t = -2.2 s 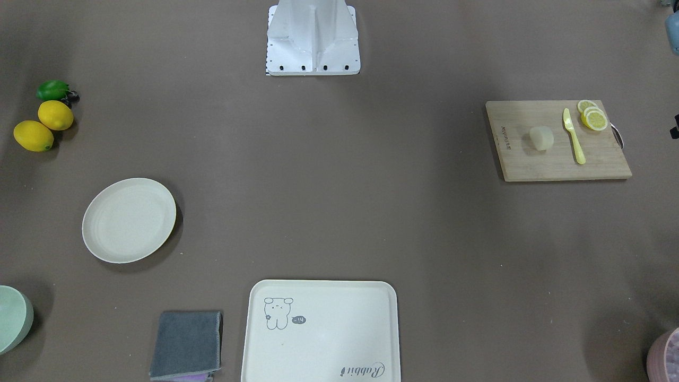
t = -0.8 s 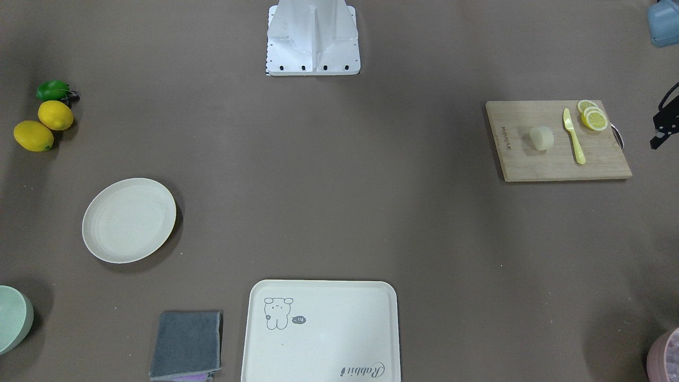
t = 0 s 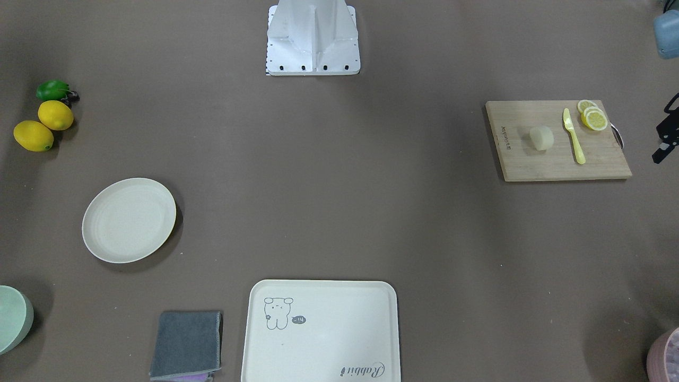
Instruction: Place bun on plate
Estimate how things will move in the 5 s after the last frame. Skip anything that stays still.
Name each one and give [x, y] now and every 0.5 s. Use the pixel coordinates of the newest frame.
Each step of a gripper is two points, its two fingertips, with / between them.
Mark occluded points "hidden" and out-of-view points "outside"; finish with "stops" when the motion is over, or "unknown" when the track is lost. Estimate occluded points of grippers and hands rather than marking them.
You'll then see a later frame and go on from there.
round cream plate: [128, 220] [128, 220] [128, 220] [128, 220] [154, 213] [211, 200] [267, 186] [329, 156] [342, 157] [348, 160] [348, 160]
robot's left gripper: outside/[652, 154] outside/[648, 152] outside/[648, 151] outside/[648, 152] outside/[648, 153] outside/[647, 153] outside/[645, 154] outside/[636, 155] outside/[635, 155] [668, 161]/[624, 148] [605, 143]/[571, 136]
robot's right gripper: outside outside [66, 207]/[32, 205] [105, 208]/[79, 206] [106, 205]/[103, 205] [139, 191]/[137, 191] [231, 176]/[229, 176] [295, 145]/[294, 145] [315, 147]/[309, 146] [298, 162]/[268, 156] [212, 172]/[171, 166]

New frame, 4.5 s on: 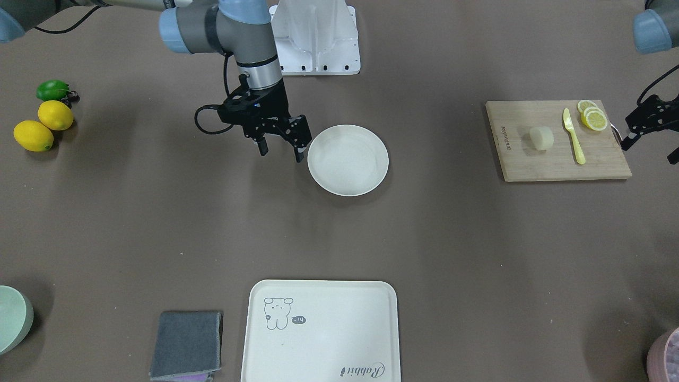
pale steamed bun: [541, 138] [541, 138] [542, 138] [543, 138] [534, 139] [515, 142] [464, 147] [406, 153] [353, 158] [355, 161] [357, 163]
robot's left gripper: [668, 161]/[624, 148] [605, 143]/[571, 136] [575, 140]/[543, 137] [562, 143]/[534, 141] [545, 143]/[534, 142] [508, 149]/[505, 148] [423, 164]/[420, 164] [359, 164]/[355, 163] [356, 162]/[339, 159] [361, 157]/[329, 149] [382, 146]/[346, 140]
robot's right gripper: [298, 162]/[268, 156] [212, 172]/[171, 166] [106, 177]/[58, 178] [80, 175]/[30, 177] [76, 176]/[27, 178] [49, 176]/outside outside outside outside stops

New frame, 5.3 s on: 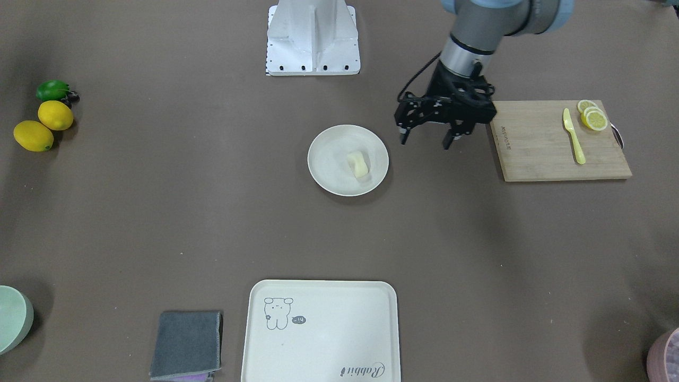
robot's left gripper: [444, 146]/[405, 140] [616, 157]/[569, 146] outside outside outside outside outside outside outside stops

